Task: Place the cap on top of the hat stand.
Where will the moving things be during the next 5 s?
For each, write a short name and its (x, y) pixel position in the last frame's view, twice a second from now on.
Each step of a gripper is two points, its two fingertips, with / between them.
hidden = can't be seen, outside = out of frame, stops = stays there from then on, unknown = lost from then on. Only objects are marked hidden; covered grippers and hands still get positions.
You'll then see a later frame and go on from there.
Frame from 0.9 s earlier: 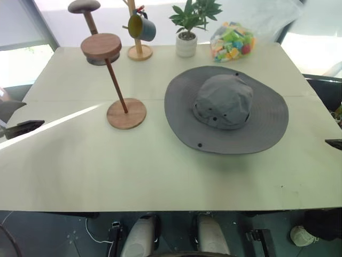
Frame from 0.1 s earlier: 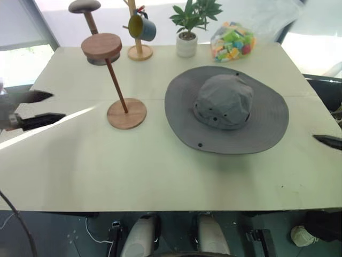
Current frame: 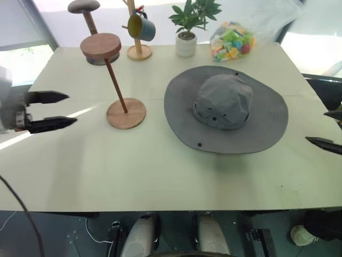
gray wide-brimmed hat: (226, 110) (229, 111) (228, 110) (227, 110) (216, 92) (203, 48) (203, 15) (167, 4) (100, 9) (46, 27) (95, 73)
left gripper: (69, 96)/(78, 119) (119, 115)/(120, 142) (143, 119)/(140, 147) (146, 115)/(144, 143) (134, 102)/(136, 130) (86, 102)/(97, 126) (47, 116)/(66, 135) (31, 110)/(52, 126) outside outside outside
right gripper: (323, 114)/(305, 138) (284, 127)/(271, 149) (261, 127)/(251, 149) (251, 132)/(246, 143) (248, 109)/(247, 113) (250, 27)/(250, 31) (242, 1)/(243, 5) outside outside (104, 0)/(103, 0) (126, 45)/(125, 48)

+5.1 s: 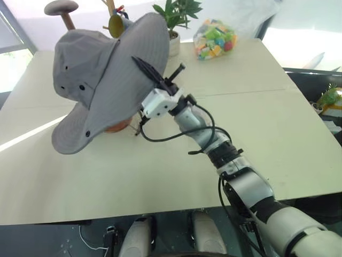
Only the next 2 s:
gray wide-brimmed hat: (106, 81) (87, 90) (88, 94) (90, 94) (91, 94)
right gripper: (131, 56)/(131, 59) (141, 89)/(140, 92) (153, 97)/(150, 107) (170, 100)/(163, 119) (189, 100)/(180, 124)

